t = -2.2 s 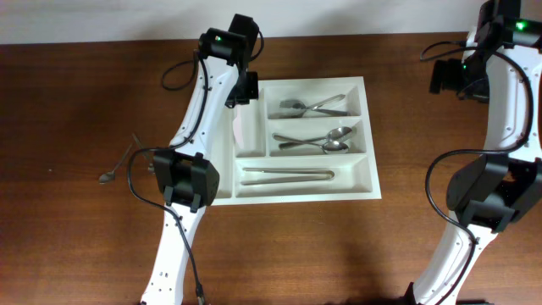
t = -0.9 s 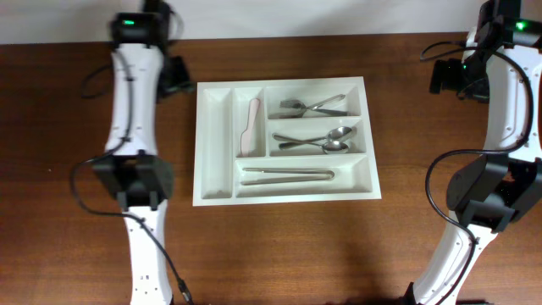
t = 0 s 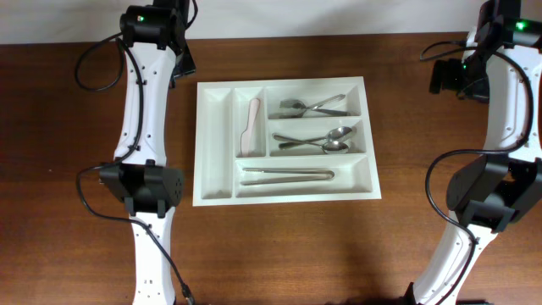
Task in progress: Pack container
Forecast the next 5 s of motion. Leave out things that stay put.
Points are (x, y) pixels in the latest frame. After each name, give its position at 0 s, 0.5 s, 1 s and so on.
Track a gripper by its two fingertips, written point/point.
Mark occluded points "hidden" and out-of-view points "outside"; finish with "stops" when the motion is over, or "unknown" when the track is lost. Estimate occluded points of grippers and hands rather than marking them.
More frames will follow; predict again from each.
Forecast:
robot's left gripper: (152, 79)/(176, 71) (142, 101)/(165, 90) (143, 155)/(158, 140) (150, 174)/(167, 153) (141, 178)/(158, 156) (143, 177)/(159, 156) (154, 184)/(169, 167) (153, 176)/(159, 169) (142, 134)/(151, 128) (200, 128)/(209, 126) (210, 137)/(220, 136)

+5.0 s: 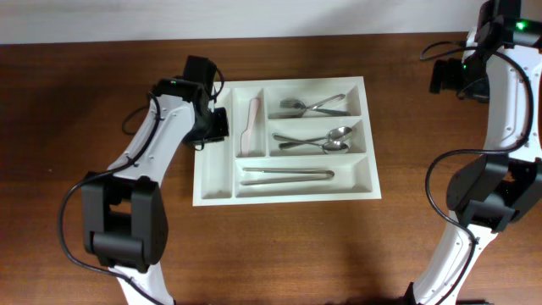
robot's left gripper: (210, 137)/(220, 136) (202, 147)/(235, 140) (163, 107)/(199, 95) (94, 156)/(130, 137) (118, 186)/(150, 167) (111, 176)/(136, 154) (88, 197)/(105, 169) (100, 190)/(114, 165) (97, 186)/(112, 162) (102, 182)/(110, 167) (105, 176)/(106, 173)

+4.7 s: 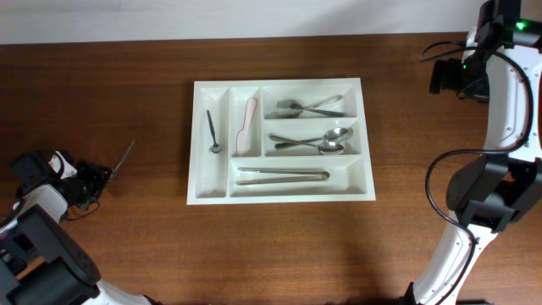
small metal teaspoon: (119, 163) (121, 158) (123, 157) (124, 157) (125, 156) (126, 155) (129, 152) (133, 147) (135, 130) (168, 121) (191, 121)
robot's left gripper: (103, 178)/(108, 170) (106, 174)/(106, 174) (103, 179)/(108, 169) (101, 177)/(107, 166) (106, 170)/(112, 159) (110, 172)/(115, 163) (113, 168)/(113, 168) (120, 162)/(120, 162) (103, 139)/(103, 139) (164, 135)/(164, 135) (192, 139)/(192, 139)

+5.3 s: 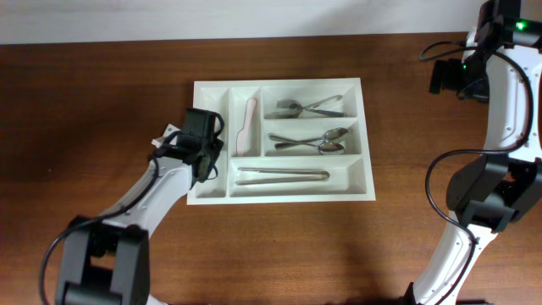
robot's left gripper: (207, 152)/(207, 152) (207, 140)/(221, 117) (174, 90)/(216, 79) (124, 104)/(170, 97) (125, 113)/(171, 107) (67, 131)/(119, 101) (100, 191)/(142, 170) (111, 206)/(152, 188) (129, 209)/(169, 196) (134, 213)/(175, 202) (134, 213)/(175, 202)

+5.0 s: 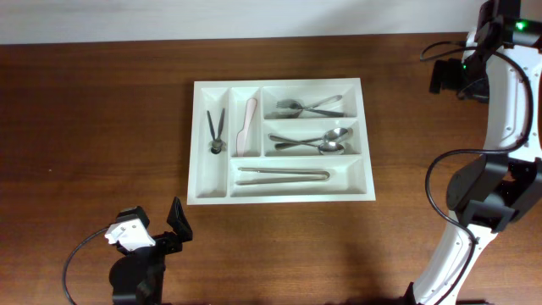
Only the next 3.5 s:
robot's right gripper: (434, 92)/(477, 100) (447, 70)/(500, 78) (425, 123)/(473, 135) (383, 181)/(426, 184) (376, 202)/(418, 202) (373, 203)/(415, 201) stops

